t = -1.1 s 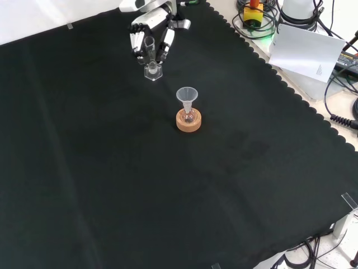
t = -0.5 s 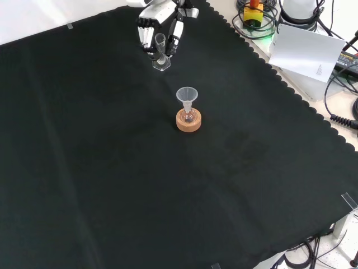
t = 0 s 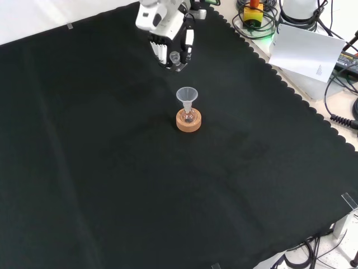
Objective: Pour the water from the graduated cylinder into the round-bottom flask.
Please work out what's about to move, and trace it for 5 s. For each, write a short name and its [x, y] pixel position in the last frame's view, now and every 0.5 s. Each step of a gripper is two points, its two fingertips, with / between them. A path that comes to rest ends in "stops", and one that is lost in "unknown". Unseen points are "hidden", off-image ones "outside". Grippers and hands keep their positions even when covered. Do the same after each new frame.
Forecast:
clear graduated cylinder: [177, 61] [181, 62] [184, 64] [188, 65] [188, 66] stops
robot gripper: [171, 66]/[183, 63] [174, 67]/[187, 63] [178, 69]/[191, 63] [182, 71]/[195, 63] [182, 72]/[195, 64] [182, 72]/[195, 64] [182, 73]/[195, 65] [182, 73]/[195, 64] stops

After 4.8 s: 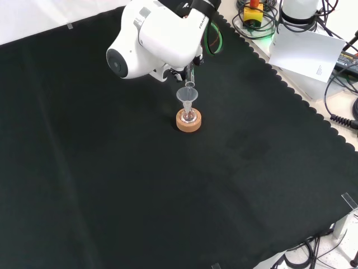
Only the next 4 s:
clear graduated cylinder: [190, 68] [190, 68] [190, 67] [190, 67] [191, 68] [189, 66] [187, 63] [185, 59] [183, 58]
robot gripper: [182, 71]/[196, 62] [182, 70]/[196, 62] [182, 70]/[196, 61] [183, 70]/[197, 61] [183, 71]/[197, 62] [183, 71]/[195, 62] [181, 68]/[194, 60] [178, 65]/[191, 58] [177, 64]/[190, 57]

